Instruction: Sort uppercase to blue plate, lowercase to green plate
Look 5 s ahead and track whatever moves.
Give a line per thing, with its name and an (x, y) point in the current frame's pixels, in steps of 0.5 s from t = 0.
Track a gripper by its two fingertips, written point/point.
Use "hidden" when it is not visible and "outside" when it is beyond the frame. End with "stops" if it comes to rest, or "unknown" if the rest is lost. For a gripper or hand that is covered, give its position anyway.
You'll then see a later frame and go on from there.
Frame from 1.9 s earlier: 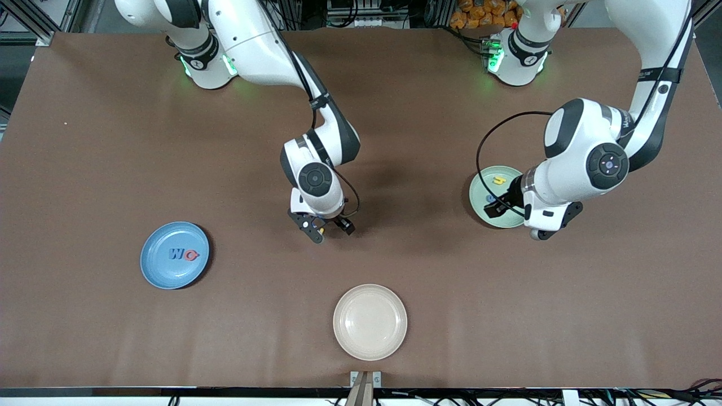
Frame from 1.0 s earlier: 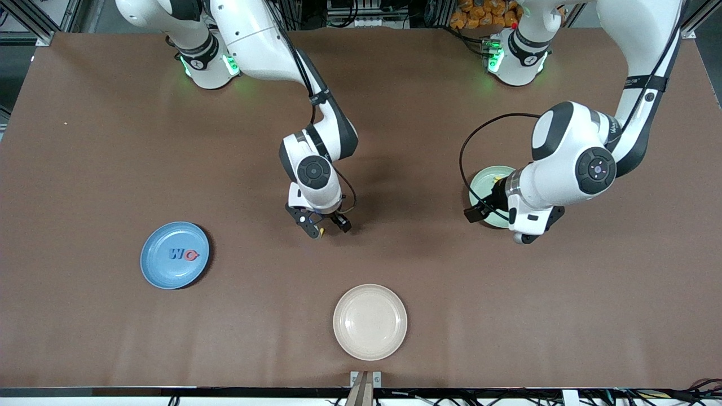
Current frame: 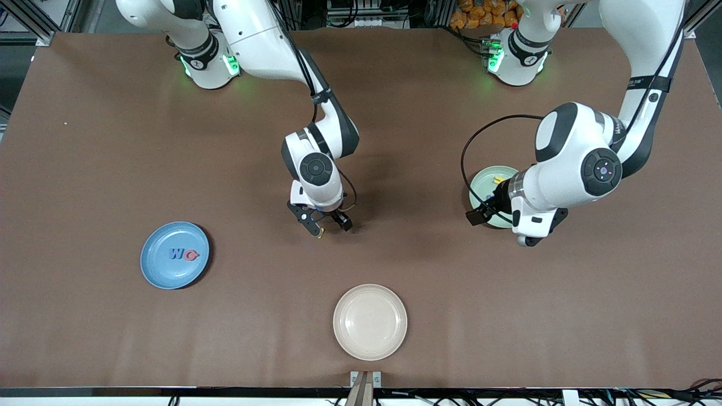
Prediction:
robot's left gripper: (469, 216)/(493, 196) (470, 216)/(495, 195) (470, 216)/(495, 195) (469, 216)/(493, 196) (428, 213)/(456, 197) (373, 208)/(400, 193) (331, 187)/(358, 174) (305, 186)/(333, 178) (296, 179)/(324, 175) (292, 171)/(319, 171) (292, 176)/(318, 177)
robot's right gripper: (325, 204)/(343, 224) (331, 210)/(342, 223) (336, 212)/(343, 220) (313, 228)/(321, 236) (234, 246)/(243, 253) (167, 252)/(177, 257) (131, 251)/(147, 255) (119, 250)/(149, 258) stops

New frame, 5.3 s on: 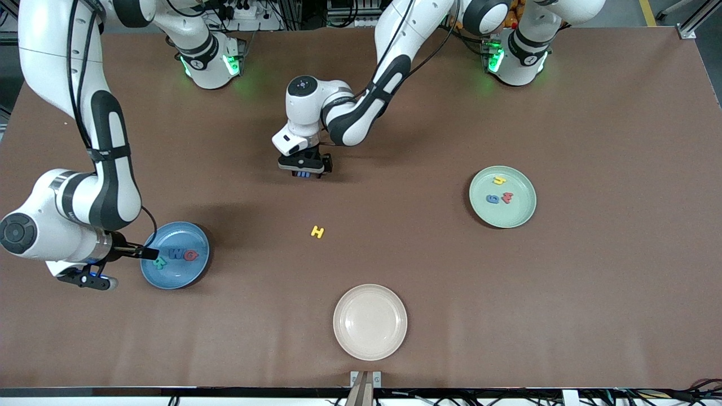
blue letter m: (303, 173) (303, 173) (305, 175) (307, 176) hidden hidden (310, 174) (310, 174) (311, 176) (309, 180) (314, 184)
robot's left gripper: (294, 174)/(318, 177) (294, 172)/(311, 175) (298, 179)/(312, 181) (300, 181)/(311, 183) (300, 182)/(316, 184) (302, 181)/(319, 182) (303, 176)/(320, 177) (304, 176)/(319, 177) (305, 177)/(319, 178) (303, 179)/(315, 180) (306, 184)/(318, 184)
robot's right gripper: (126, 247)/(155, 254) (125, 245)/(155, 252) (125, 245)/(155, 252) (125, 245)/(155, 252) (125, 245)/(155, 252) (125, 245)/(155, 252) (125, 245)/(154, 252) (124, 246)/(154, 253) (123, 247)/(153, 254) (127, 248)/(157, 255) (146, 249)/(175, 258)

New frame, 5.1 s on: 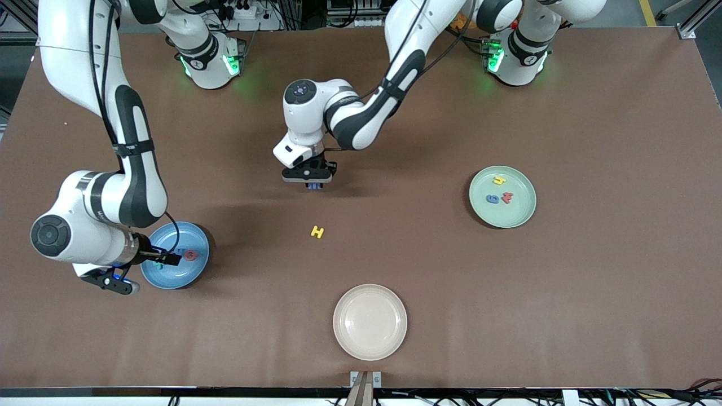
blue letter m: (315, 185) hidden (416, 237) (509, 246) hidden (512, 184) stops
robot's left gripper: (307, 185)/(320, 185) (335, 219)/(349, 218) (409, 237)/(425, 237) (522, 240)/(537, 241) (518, 215)/(530, 214) (511, 190)/(522, 189) (509, 183)/(530, 181) (523, 206)/(553, 205) (580, 208)/(618, 207) (615, 180)/(658, 179) (634, 167)/(682, 166)
robot's right gripper: (148, 249)/(177, 258) (195, 248)/(222, 262) (258, 237)/(286, 247) (301, 229)/(329, 235) (303, 228)/(331, 233) (304, 229)/(331, 239) (306, 230)/(328, 238) (314, 233)/(323, 237) (287, 245)/(297, 248) (214, 259)/(225, 261) (145, 252)/(156, 253)

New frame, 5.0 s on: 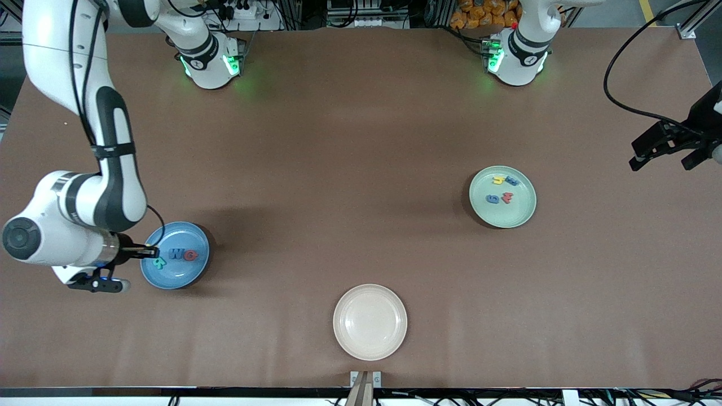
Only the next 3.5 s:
robot's left gripper: (633, 168)/(681, 167) (624, 153)/(672, 152) (623, 151)/(671, 149) (619, 151)/(667, 149) (626, 150)/(676, 149) stops
robot's right gripper: (148, 253)/(159, 254) (144, 250)/(161, 251) (129, 242)/(161, 243) (101, 212)/(139, 213) (81, 184)/(125, 184) (50, 165)/(99, 165) (45, 161)/(94, 161) (44, 158)/(93, 159)

